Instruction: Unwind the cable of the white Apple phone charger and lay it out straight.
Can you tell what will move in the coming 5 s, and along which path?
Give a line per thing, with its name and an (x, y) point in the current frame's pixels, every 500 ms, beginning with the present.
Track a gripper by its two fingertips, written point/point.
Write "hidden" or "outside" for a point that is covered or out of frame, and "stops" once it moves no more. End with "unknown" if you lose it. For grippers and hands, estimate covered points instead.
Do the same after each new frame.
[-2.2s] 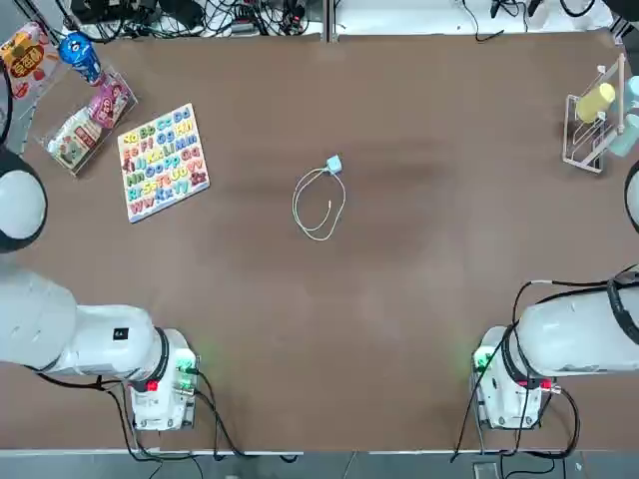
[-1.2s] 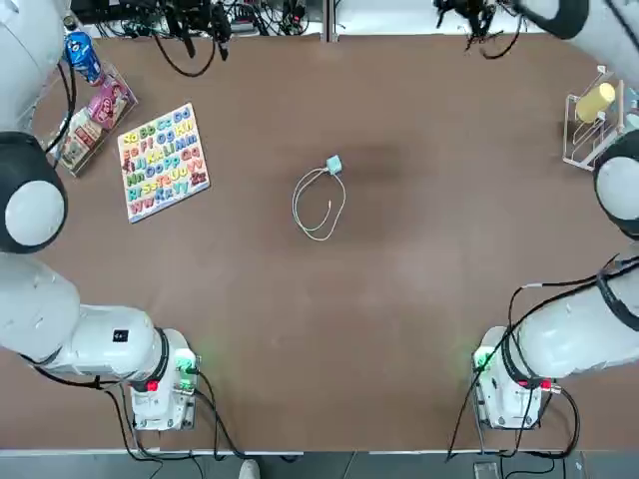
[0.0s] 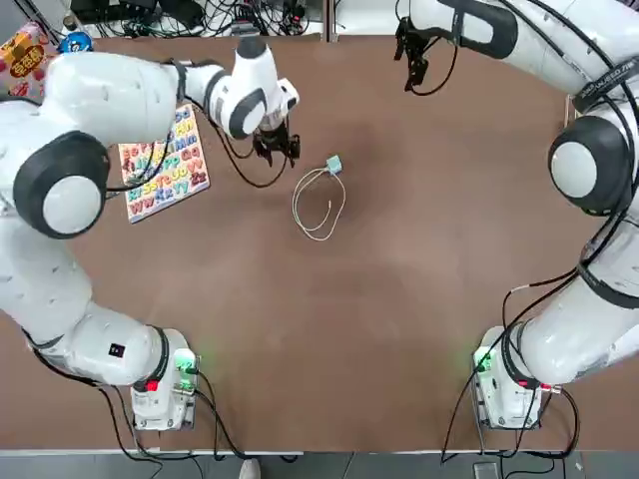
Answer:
left gripper: (294, 167)/(271, 167) (300, 178)/(280, 178) (304, 185)/(285, 186) (302, 186)/(283, 186) (302, 188)/(284, 188) (303, 192)/(285, 192) (303, 195)/(287, 195) (303, 199)/(288, 200) (301, 202)/(291, 203) stops
right gripper: (396, 59)/(406, 90) (396, 59)/(406, 90) (397, 59)/(407, 90) (397, 60)/(407, 91) (397, 63)/(408, 93) (397, 64)/(408, 94) (394, 67)/(407, 97) (392, 74)/(405, 102) stops

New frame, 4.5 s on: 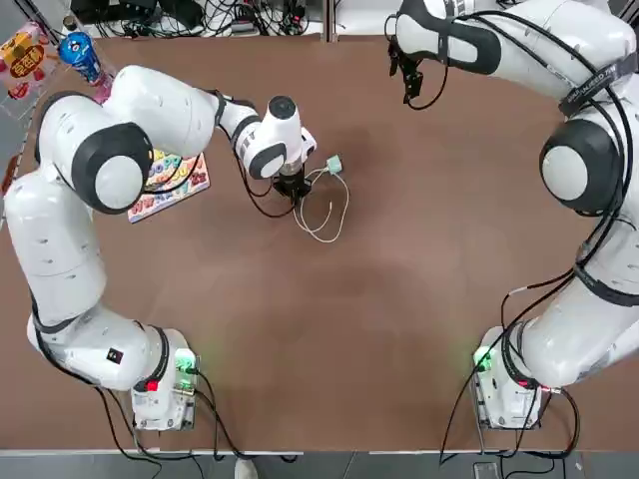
white phone charger with cable: (321, 200) (321, 200) (320, 197) (317, 195) (314, 193) (311, 192) (312, 194) (322, 205) (332, 223) (337, 237) (338, 242)
left gripper: (298, 203)/(294, 203) (297, 201)/(293, 201) (295, 191)/(291, 191) (291, 183)/(287, 183) (285, 177)/(281, 177) (278, 174)/(274, 174) (282, 180)/(278, 180) (302, 205)/(298, 204) (319, 237)/(316, 236) (326, 261)/(323, 260) (324, 272)/(321, 271)
right gripper: (391, 75)/(404, 103) (391, 75)/(404, 103) (391, 75)/(404, 103) (386, 83)/(400, 110) (381, 91)/(395, 117) (378, 94)/(392, 120) (373, 98)/(388, 124) (364, 106)/(379, 132) (356, 113)/(371, 138) (352, 116)/(367, 141) (339, 135)/(352, 158)

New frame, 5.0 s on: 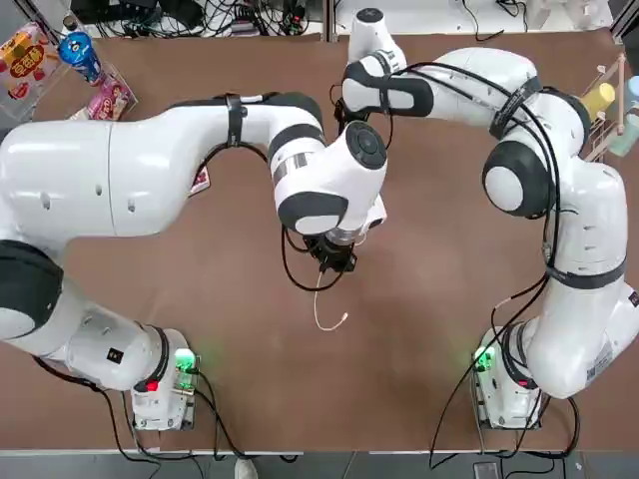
white phone charger with cable: (338, 242) (338, 247) (338, 252) (337, 255) (336, 258) (335, 259) (335, 259) (335, 259) (335, 256) (335, 245) (334, 234)
left gripper: (324, 272)/(321, 271) (323, 281)/(319, 280) (322, 290)/(318, 289) (320, 297)/(317, 296) (319, 304)/(315, 302) (318, 307)/(315, 305) (318, 307)/(315, 305) (318, 307)/(315, 305) (318, 304)/(314, 302) (318, 296)/(314, 294) (318, 289)/(314, 287)
right gripper: (339, 135)/(352, 158) (334, 145)/(347, 167) (329, 155)/(341, 176) (327, 160)/(339, 179) (327, 160)/(339, 178) (328, 160)/(339, 176) (329, 161)/(339, 172) (329, 162)/(338, 170) (330, 158)/(339, 166) (335, 141)/(344, 149) (339, 124)/(349, 131)

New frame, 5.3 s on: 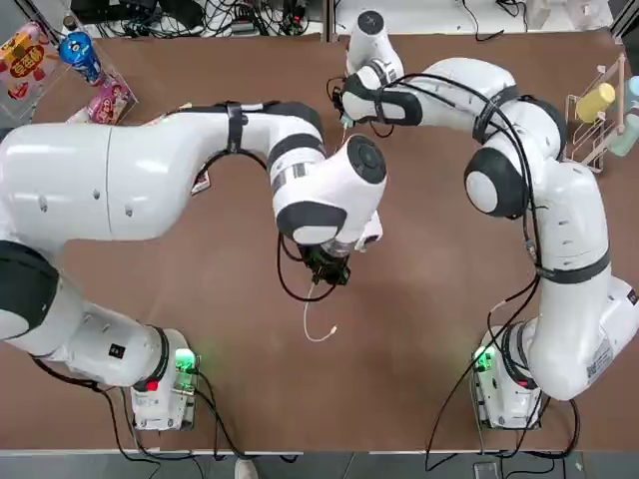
white phone charger with cable: (333, 228) (333, 220) (334, 218) (334, 217) (333, 213) stops
left gripper: (318, 284)/(313, 282) (316, 281)/(313, 279) (318, 284)/(313, 282) (318, 283)/(313, 281) (315, 275)/(310, 273) (313, 272)/(310, 270) (319, 284)/(313, 281) (331, 273)/(309, 261) (343, 261)/(306, 241) (308, 168)/(271, 162) (271, 88)/(234, 94)
right gripper: (341, 114)/(351, 121) (345, 97)/(355, 102) (348, 92)/(359, 96) (350, 92)/(361, 96) (351, 93)/(362, 97) (350, 93)/(363, 98) (351, 87)/(371, 96) (370, 77)/(396, 84) (389, 67)/(421, 73) (416, 51)/(445, 51) (446, 36)/(473, 32)

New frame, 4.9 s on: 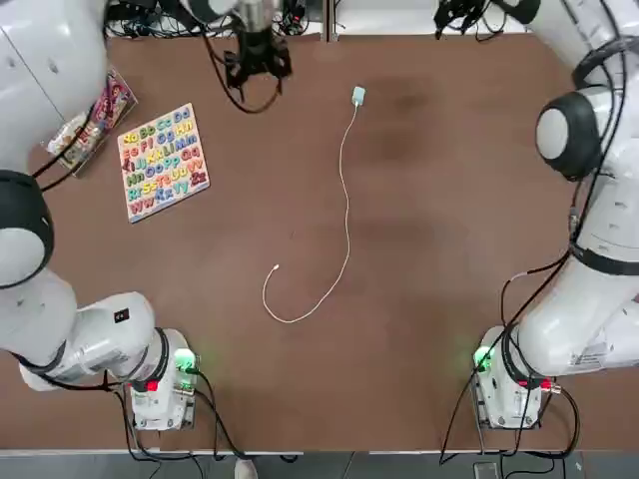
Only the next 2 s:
left gripper: (280, 93)/(243, 99) (236, 67)/(200, 73) (199, 50)/(164, 56) (176, 37)/(144, 38) (141, 27)/(114, 29)
right gripper: (437, 38)/(463, 33) (482, 30)/(514, 30) (505, 17)/(541, 19) (500, 26)/(534, 28) (501, 23)/(536, 25)

